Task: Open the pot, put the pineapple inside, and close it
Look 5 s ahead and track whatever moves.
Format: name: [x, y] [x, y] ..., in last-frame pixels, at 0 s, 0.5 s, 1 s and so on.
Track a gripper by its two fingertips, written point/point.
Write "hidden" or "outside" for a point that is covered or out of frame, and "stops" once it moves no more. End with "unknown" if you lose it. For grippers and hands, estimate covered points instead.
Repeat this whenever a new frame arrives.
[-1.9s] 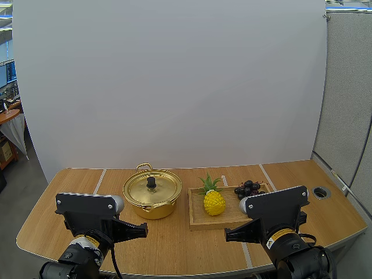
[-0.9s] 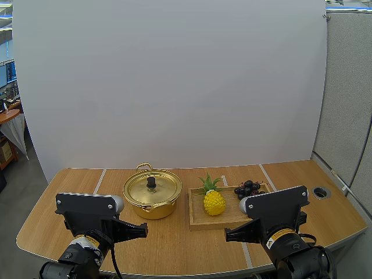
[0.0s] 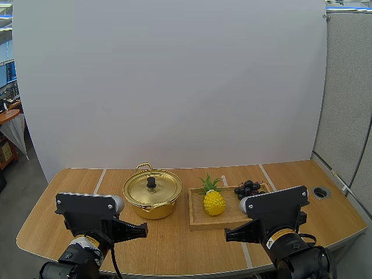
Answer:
gold pot lid with black knob: [152, 187] [152, 187] [152, 187] [152, 187] [152, 187] [152, 187] [152, 187] [152, 187] [152, 187] [152, 186] [148, 161]
robot's left gripper: [116, 206]/[116, 206] [108, 172]/[108, 172] [88, 131]/[88, 131] [101, 138]/[101, 138] [117, 146]/[124, 146] [112, 156]/[138, 161] [131, 156]/[152, 166] [146, 163]/[163, 172] [146, 173]/[163, 182] [153, 178]/[159, 181] [149, 138]/[156, 142]
robot's right gripper: [259, 214]/[259, 214] [266, 189]/[266, 189] [276, 147]/[276, 147] [243, 168]/[243, 168] [225, 162]/[243, 162] [219, 163]/[248, 162] [218, 163]/[247, 162] stops

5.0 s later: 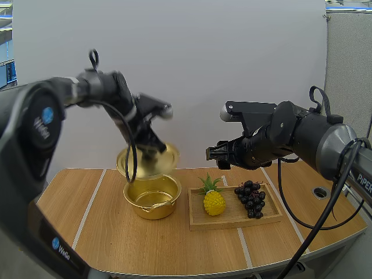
gold pot lid with black knob: [148, 161] [136, 59] [128, 14] [122, 7] [117, 1] stops
yellow toy pineapple: [213, 197] [213, 197] [213, 197] [213, 197] [213, 197] [213, 197] [213, 197] [212, 192] [171, 157] [163, 173] [156, 187]
robot's left gripper: [149, 138]/[156, 142] [132, 30]/[141, 34] outside outside stops
robot's right gripper: [218, 160]/[247, 160] [211, 157]/[240, 159] [196, 167]/[223, 166] [199, 187]/[224, 186] [203, 192]/[227, 190] [203, 202]/[227, 201] [205, 206]/[225, 204] [199, 195]/[220, 193] [158, 166]/[179, 161] [146, 184]/[166, 179] [148, 198]/[167, 192]

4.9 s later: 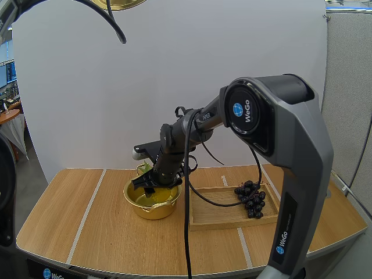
yellow toy pineapple: [156, 186] [155, 190] [155, 192] [155, 193] stops
robot's right gripper: [148, 196]/[167, 191] [149, 201]/[167, 195] [149, 203]/[167, 196] [148, 203]/[167, 197] [147, 206]/[166, 198] [144, 197]/[166, 189] [143, 155]/[169, 147] [167, 166]/[196, 154] [190, 183]/[215, 172] [206, 183]/[206, 183] [206, 183]/[206, 183]

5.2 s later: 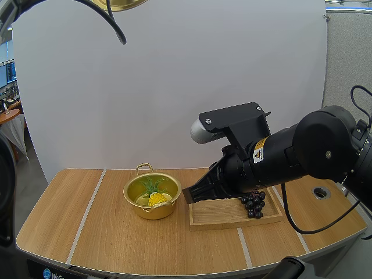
gold pot lid with black knob: [118, 2] [131, 24] [137, 106] [144, 158] [149, 182] [151, 185] stops
robot's left gripper: outside [126, 2]/[136, 5] [139, 85]/[146, 89] [145, 158]/[151, 162] [155, 172]/[160, 177] [155, 174]/[160, 178] [156, 178]/[161, 183] [153, 175]/[166, 186] [146, 110]/[163, 126] [131, 77]/[153, 98] [120, 57]/[121, 58]
robot's right gripper: [206, 183]/[206, 183] [206, 183]/[206, 183] [206, 184]/[206, 184] [206, 184]/[206, 184] [206, 184]/[206, 184] [206, 184]/[206, 184] [206, 184]/[206, 184] [206, 184]/[206, 184] [206, 184]/[206, 184] [208, 182]/[208, 182] [240, 160]/[240, 160]

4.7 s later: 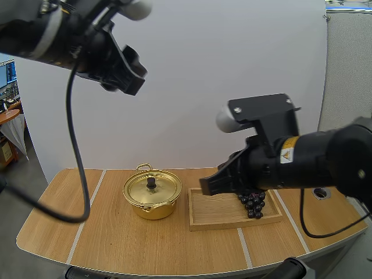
robot's left gripper: [120, 61]/[145, 81] [114, 56]/[114, 57] [89, 50]/[89, 50] [48, 72]/[48, 72] [89, 136]/[89, 136] [95, 153]/[95, 153] [104, 177]/[104, 177] [110, 197]/[110, 197] [112, 205]/[112, 205] stops
robot's right gripper: [220, 172]/[220, 172] [249, 156]/[249, 156] [278, 99]/[278, 99] [292, 57]/[292, 57] [265, 157]/[265, 157] [262, 163]/[262, 163] [256, 185]/[256, 185] [253, 202]/[253, 202] [250, 214]/[250, 214] stops

